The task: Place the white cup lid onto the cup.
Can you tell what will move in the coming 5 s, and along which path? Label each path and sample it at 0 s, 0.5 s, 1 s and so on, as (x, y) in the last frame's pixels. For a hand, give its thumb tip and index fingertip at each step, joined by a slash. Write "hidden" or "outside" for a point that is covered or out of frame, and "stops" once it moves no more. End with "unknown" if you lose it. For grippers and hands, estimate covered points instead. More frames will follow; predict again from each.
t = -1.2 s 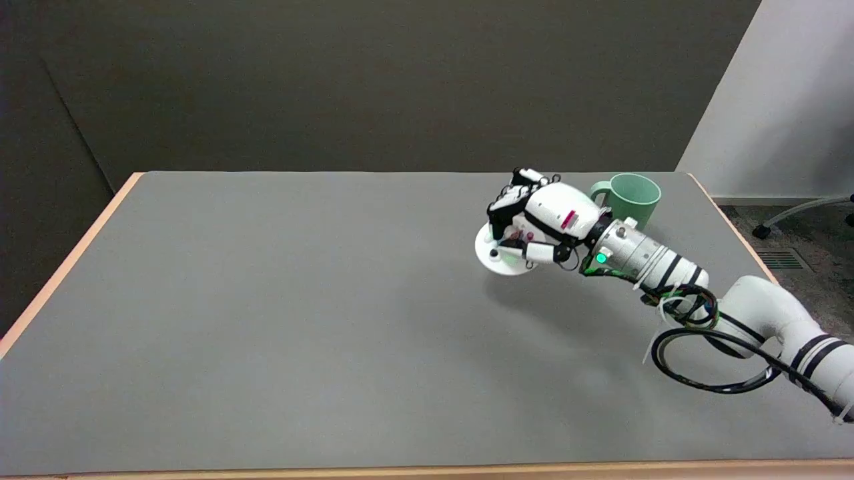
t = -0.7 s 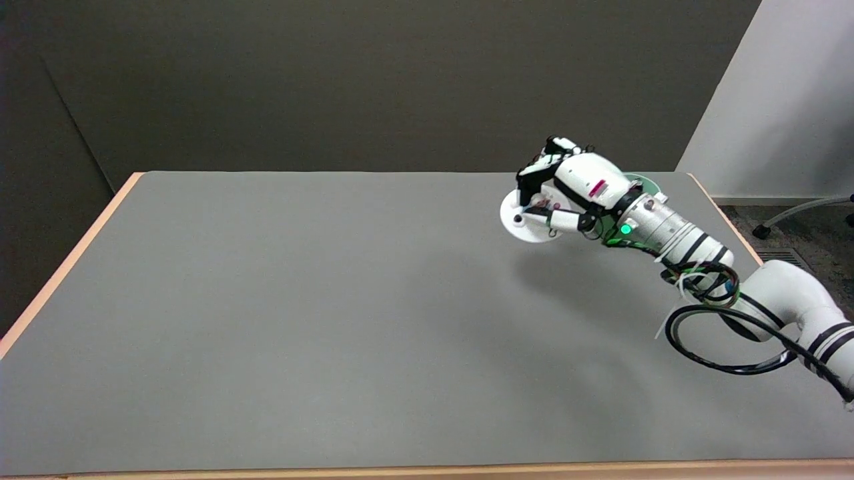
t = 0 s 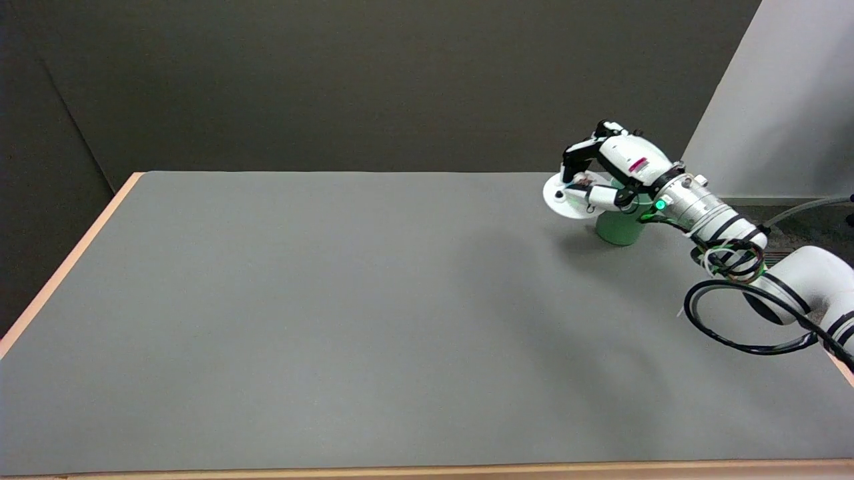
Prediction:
white cup lid: (575, 193) (599, 181) (622, 177) (637, 178) stops
five-fingered robot hand: (568, 189)/(567, 180) (594, 174)/(591, 166) (616, 168)/(614, 160) (632, 169)/(631, 161) (636, 170)/(636, 162) (634, 170)/(635, 162) (632, 169)/(633, 162) (631, 172)/(632, 166) (635, 173)/(629, 160) (649, 164)/(634, 139) (672, 147)/(662, 117)

